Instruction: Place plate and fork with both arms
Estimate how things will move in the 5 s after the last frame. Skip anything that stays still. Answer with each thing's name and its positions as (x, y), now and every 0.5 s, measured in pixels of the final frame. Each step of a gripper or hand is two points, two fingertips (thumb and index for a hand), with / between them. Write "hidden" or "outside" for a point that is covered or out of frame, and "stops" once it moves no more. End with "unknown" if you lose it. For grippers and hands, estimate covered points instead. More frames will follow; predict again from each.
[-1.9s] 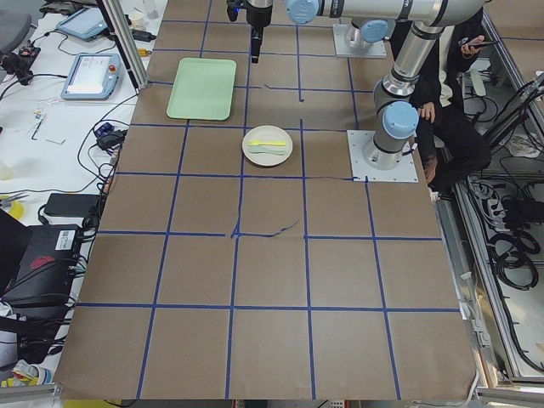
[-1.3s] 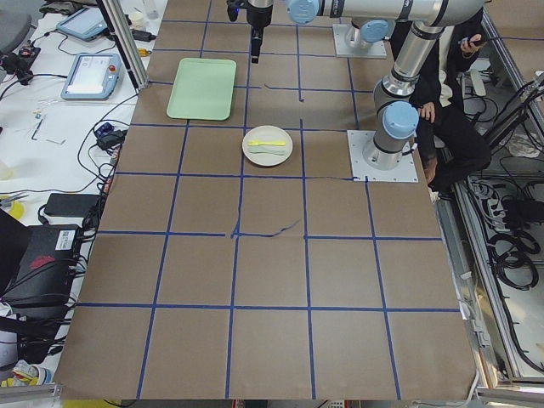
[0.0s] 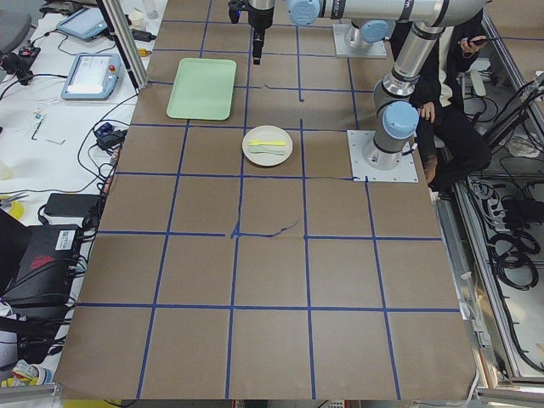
round cream plate: (267, 145) (267, 145) (267, 145) (267, 145) (267, 145) (266, 145) (266, 145) (265, 145) (242, 127) (215, 105) (203, 94)
human hand on the left: (434, 116)/(431, 122) (435, 115)/(432, 121) (463, 82)/(470, 87) (462, 113)/(465, 120) (461, 144)/(460, 152) (462, 154)/(461, 162) (463, 155)/(464, 164) (464, 155)/(466, 165) (466, 152)/(466, 162) (468, 148)/(465, 159) outside
human hand on the right: (484, 37)/(483, 44) (482, 37)/(483, 44) (477, 62)/(478, 70) outside outside outside outside outside outside outside outside
robot's left gripper: (257, 65)/(259, 48) (257, 65)/(259, 48) (257, 65)/(259, 48) (258, 77)/(259, 60) (253, 132)/(254, 114) (265, 166)/(266, 149) (268, 174)/(268, 163) (265, 167)/(265, 165) (245, 148)/(245, 147) (218, 126)/(218, 125) (196, 105)/(196, 104)

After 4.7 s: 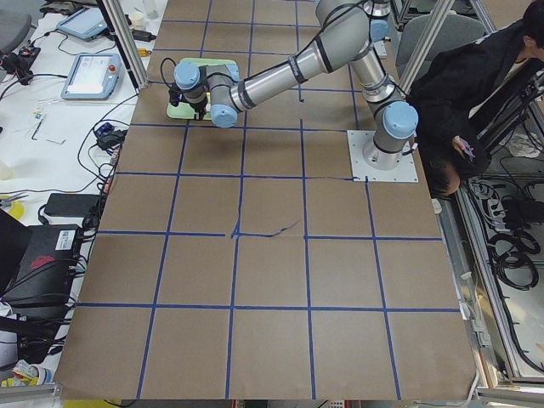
round cream plate: (204, 96) (202, 92) (199, 89) stops
human hand on the left: (468, 146)/(465, 158) outside outside outside outside outside outside (510, 94)/(513, 105) (490, 104)/(492, 116) (484, 113)/(484, 125) (484, 120)/(483, 132)
human hand on the right: outside outside outside outside outside outside outside (484, 107)/(478, 114) (469, 136)/(464, 145) (465, 146)/(460, 154) (466, 145)/(461, 154)
robot's left gripper: (206, 114)/(206, 113) (195, 103)/(195, 102) (194, 105)/(195, 99) (196, 101)/(200, 84) (226, 71)/(228, 54) (246, 67)/(247, 49) stops
robot's right gripper: outside outside outside outside outside outside (230, 27)/(230, 15) (204, 69)/(208, 57) (201, 83)/(205, 73) (205, 88)/(208, 78) (207, 91)/(210, 82)

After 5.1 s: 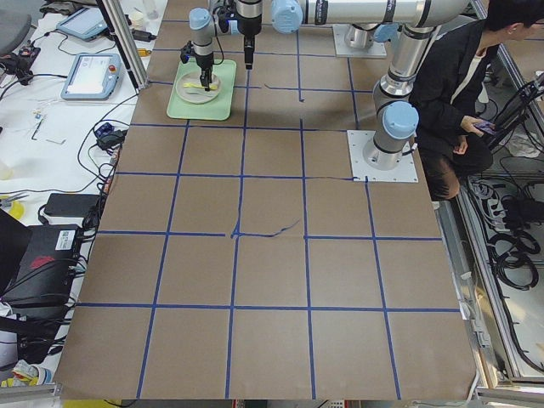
yellow plastic fork: (200, 86) (200, 83) (199, 79) (197, 75) (201, 73) (206, 71) stops
human hand on the left: (484, 122)/(483, 134) (472, 150)/(469, 163) outside outside outside outside outside outside outside outside outside
human hand on the right: (466, 145)/(462, 154) (470, 146)/(472, 157) (489, 164)/(492, 175) (511, 184)/(514, 197) outside outside outside outside outside outside outside
robot's right gripper: (207, 91)/(210, 83) (209, 90)/(210, 86) (208, 87)/(209, 85) (207, 82)/(208, 80) (212, 70)/(212, 68) (216, 68)/(216, 66) (216, 70)/(217, 62) (220, 47)/(221, 34) (244, 9)/outside outside outside

